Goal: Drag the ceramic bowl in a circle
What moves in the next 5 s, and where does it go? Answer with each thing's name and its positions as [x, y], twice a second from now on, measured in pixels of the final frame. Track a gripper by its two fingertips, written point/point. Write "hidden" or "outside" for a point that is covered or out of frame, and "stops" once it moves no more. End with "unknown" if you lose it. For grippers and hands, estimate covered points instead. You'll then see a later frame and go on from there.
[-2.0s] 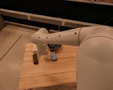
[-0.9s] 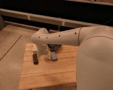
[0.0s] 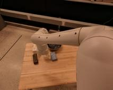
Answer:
robot's right gripper: [39, 59]/[50, 58] [39, 49]/[49, 48] [39, 47]/[50, 45] [40, 47]/[50, 43] [42, 45]/[52, 42] [49, 44]/[58, 43] [50, 44]/[58, 44] [52, 45]/[61, 46] [55, 46]/[64, 48] [52, 44]/[60, 46] [54, 46]/[62, 47]

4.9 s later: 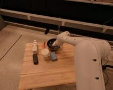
black ceramic bowl: [54, 44] [54, 44] [53, 45] [51, 45] [51, 46] [52, 47] [52, 47] [56, 46] [55, 44] [50, 44] [50, 45]
robot's right gripper: [53, 46]/[61, 47] [56, 46]/[64, 47] [55, 47]/[63, 48] [55, 48]/[59, 49] [56, 45]/[57, 45] [56, 44]/[57, 44] [58, 47]/[59, 47] [63, 47]/[64, 47] [61, 44]/[61, 44] [56, 44]/[56, 44] [57, 45]/[58, 45]

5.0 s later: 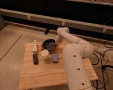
black ceramic bowl: [50, 45] [54, 47] [58, 47] [56, 45] [51, 44] [50, 46] [51, 48] [57, 49] [57, 47] [52, 45] [49, 45]
robot's right gripper: [57, 45]/[58, 45] [62, 48]/[63, 48] [65, 48]/[66, 48] [61, 44]/[62, 44] [56, 43]/[57, 43] [56, 43]/[57, 43] [60, 48]/[60, 48] [65, 49]/[65, 49] [63, 46]/[63, 46] [57, 43]/[58, 43] [53, 42]/[54, 42]

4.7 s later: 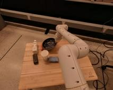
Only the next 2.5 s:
black ceramic bowl: [49, 44] [49, 46] [51, 47] [54, 46] [54, 45] [51, 44]
robot's right gripper: [55, 42]/[55, 42] [54, 44]/[55, 44] [61, 48]/[61, 48] [64, 46]/[65, 46] [60, 42]/[61, 42] [53, 45]/[57, 45]

